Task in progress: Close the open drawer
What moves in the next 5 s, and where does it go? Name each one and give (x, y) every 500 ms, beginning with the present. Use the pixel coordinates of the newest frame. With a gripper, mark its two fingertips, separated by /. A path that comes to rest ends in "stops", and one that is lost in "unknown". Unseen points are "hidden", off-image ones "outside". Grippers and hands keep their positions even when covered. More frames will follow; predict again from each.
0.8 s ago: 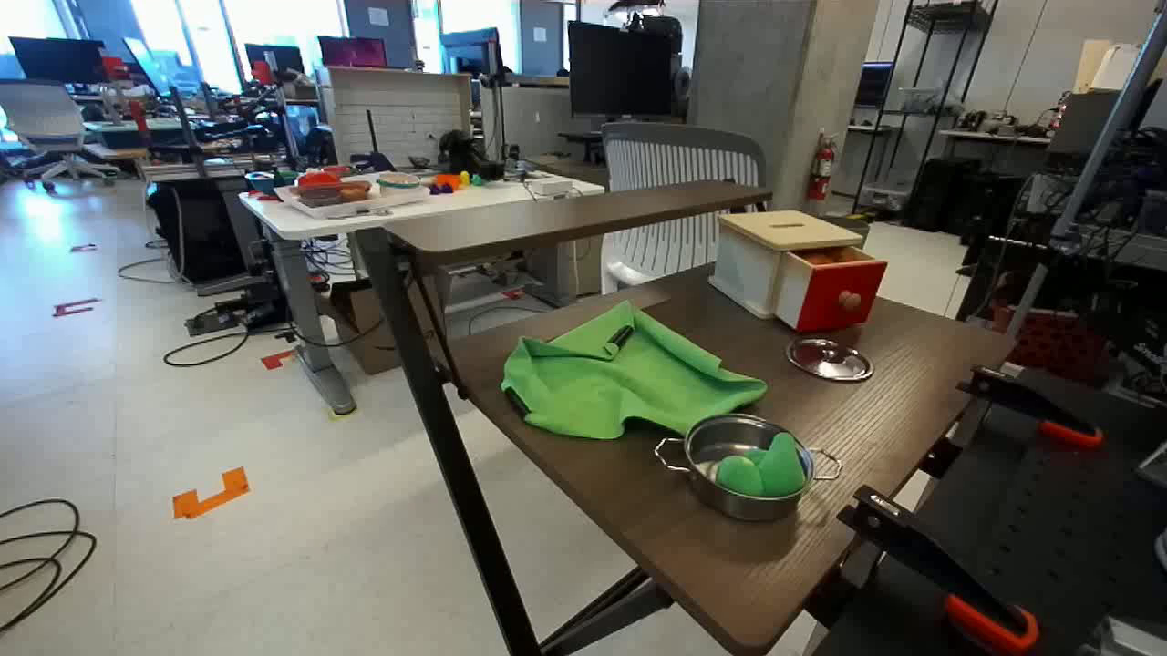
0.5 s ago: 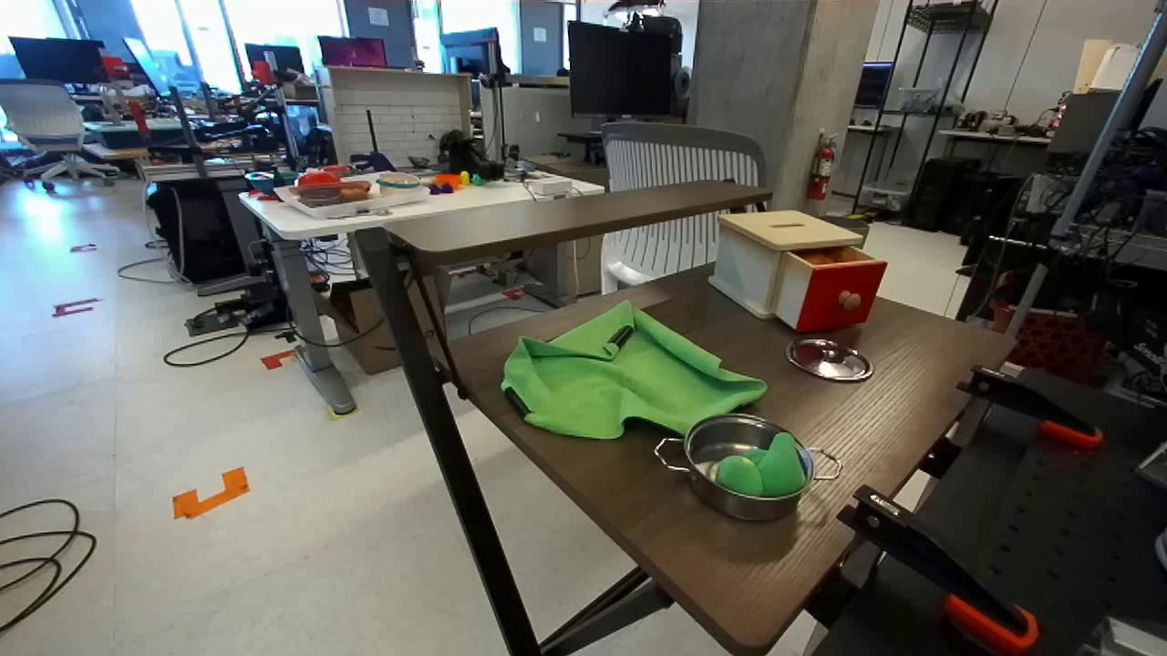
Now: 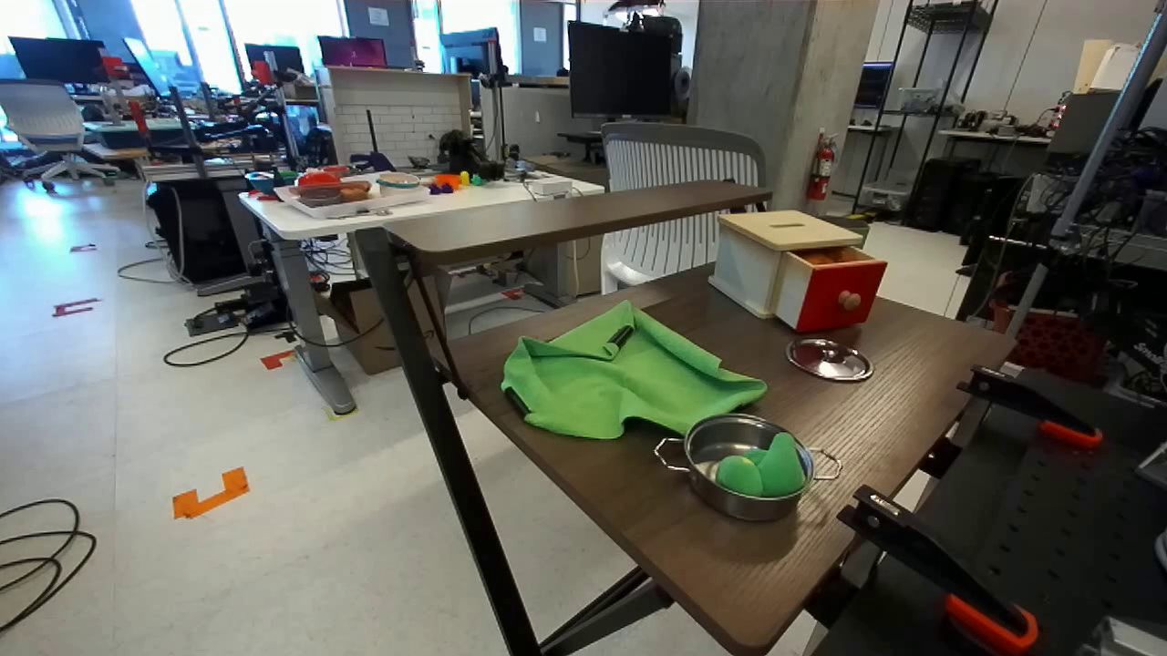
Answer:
gripper: outside outside outside outside outside outside outside (1012, 93)/(948, 77) (1014, 147)/(946, 140) (967, 177)/(898, 180) (930, 239)/(865, 248)

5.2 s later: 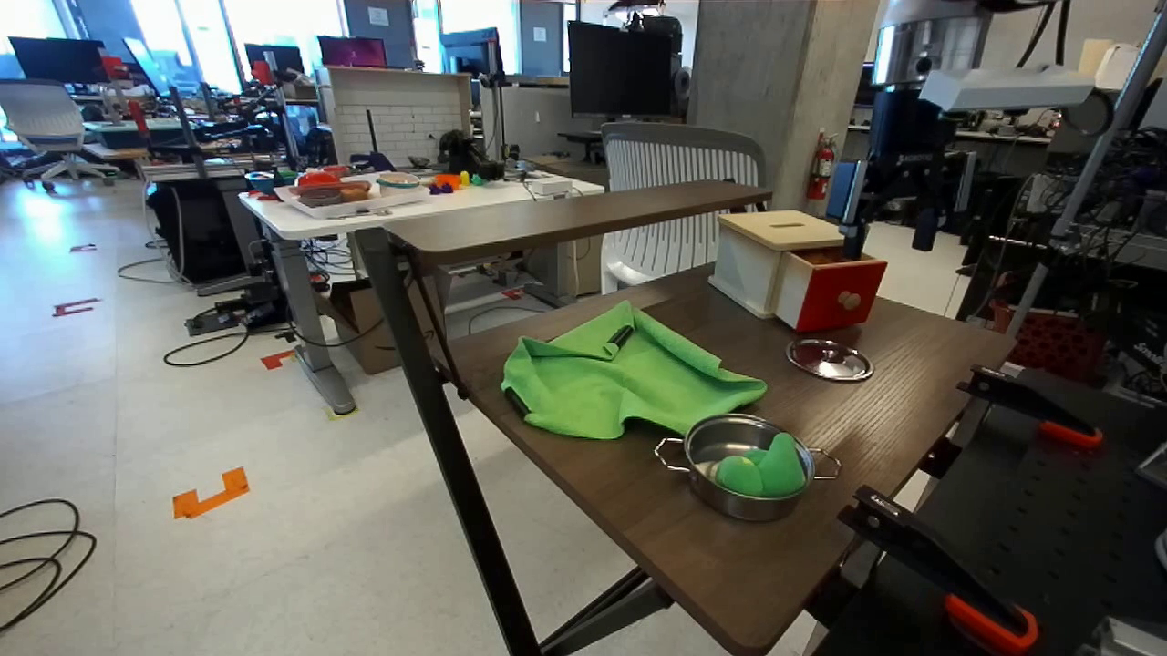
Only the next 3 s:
red wooden drawer: (815, 284) (815, 284) (815, 284) (809, 280) (793, 272) stops
gripper: (920, 250)/(855, 260) (890, 265)/(827, 274) (894, 277)/(832, 287) (876, 273)/(818, 286) (861, 269)/(805, 282) (853, 264)/(798, 277) (858, 270)/(805, 285)

